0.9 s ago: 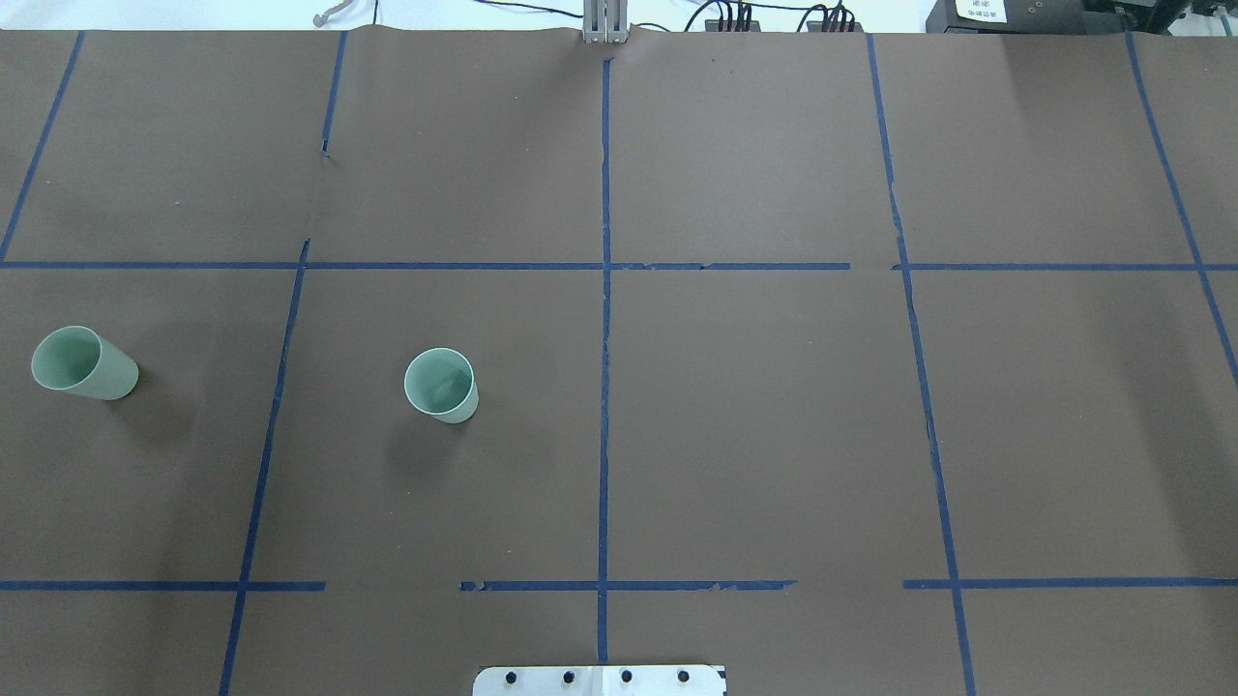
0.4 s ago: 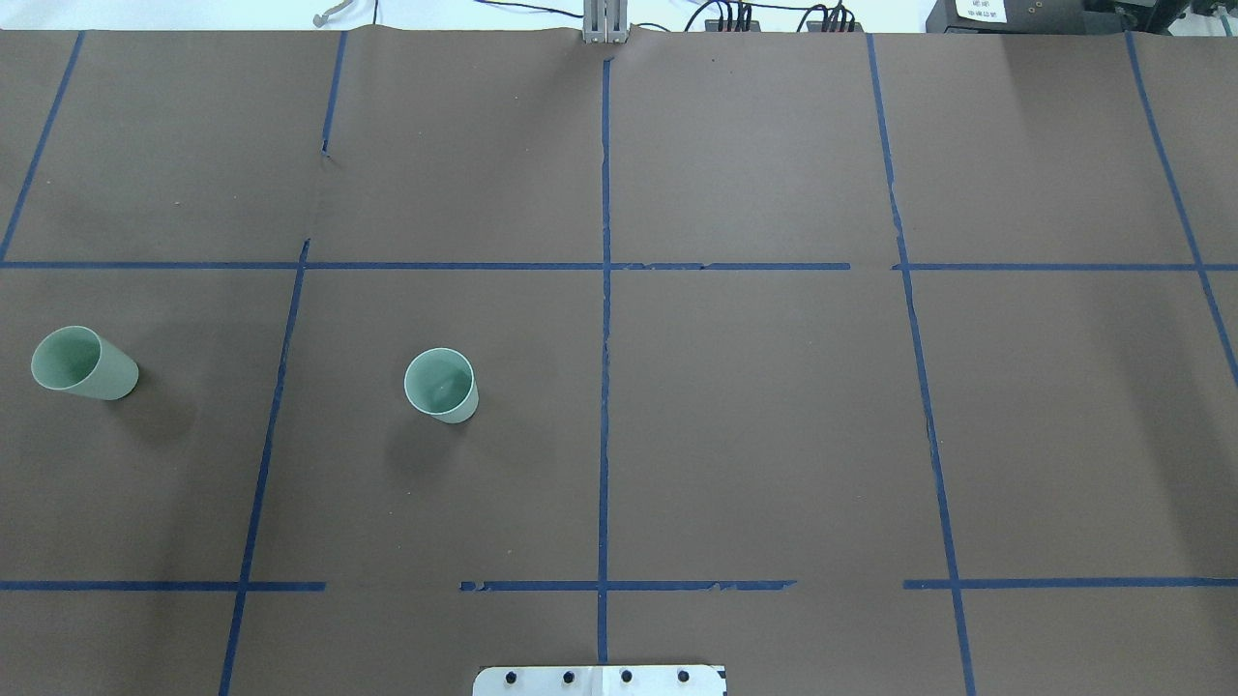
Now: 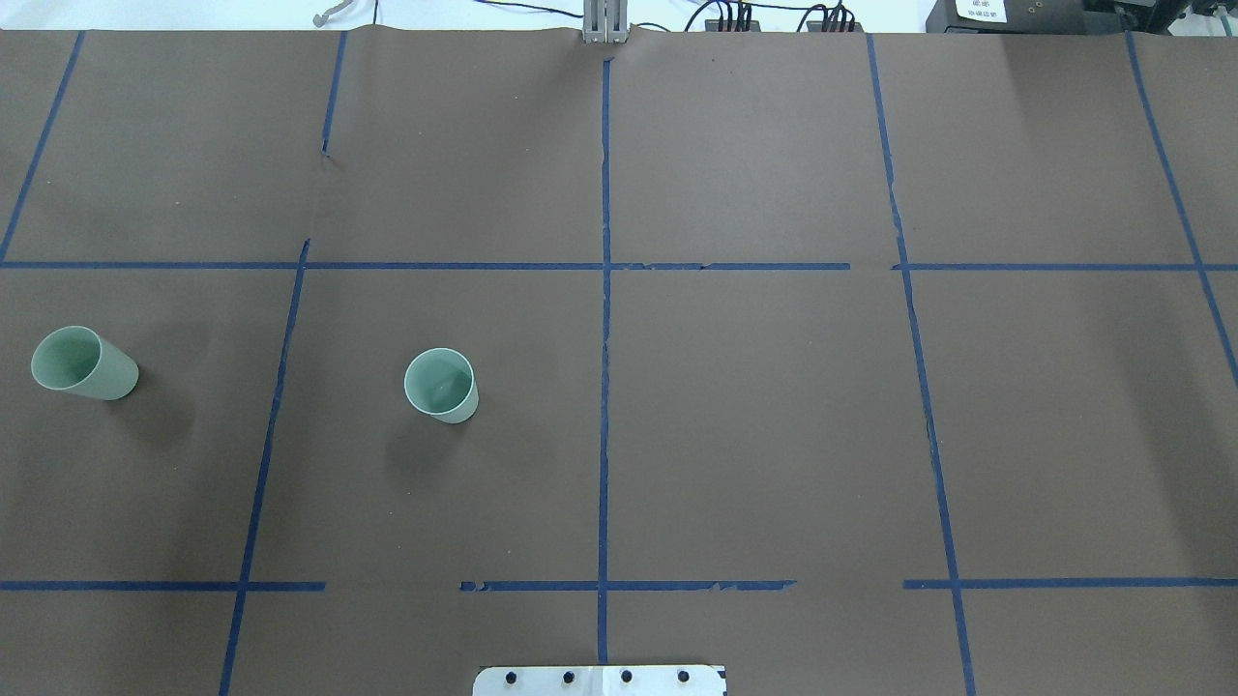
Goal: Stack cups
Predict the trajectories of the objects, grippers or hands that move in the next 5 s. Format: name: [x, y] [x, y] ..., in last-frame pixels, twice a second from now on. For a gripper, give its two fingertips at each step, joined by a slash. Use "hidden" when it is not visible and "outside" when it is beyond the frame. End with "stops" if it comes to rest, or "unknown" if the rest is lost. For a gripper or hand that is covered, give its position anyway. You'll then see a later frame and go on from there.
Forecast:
mint green cup: [85, 363] [85, 363] [85, 363] [85, 363] [85, 363] [87, 354] [119, 315] [253, 282] [355, 321] [417, 347] [430, 368]
black robot gripper: outside outside outside [68, 337]/[1, 364] [64, 361]/[13, 367] [51, 348]/[40, 352] [80, 310]/[69, 316] [214, 283]/[203, 289] [322, 325]/[312, 332] [388, 354]/[379, 362] [399, 365]/[384, 376]

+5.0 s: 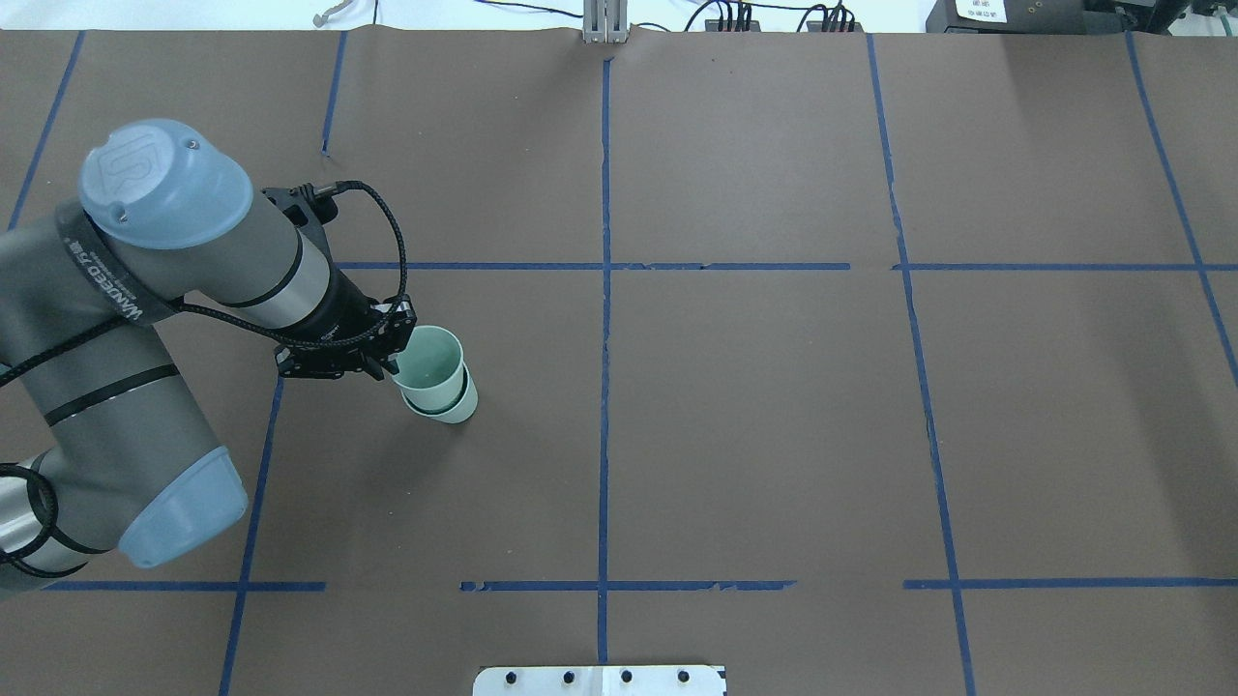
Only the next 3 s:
black robot gripper: [399, 365]/[387, 375] [413, 351]/[333, 382] [263, 317]/[172, 325] outside outside outside outside

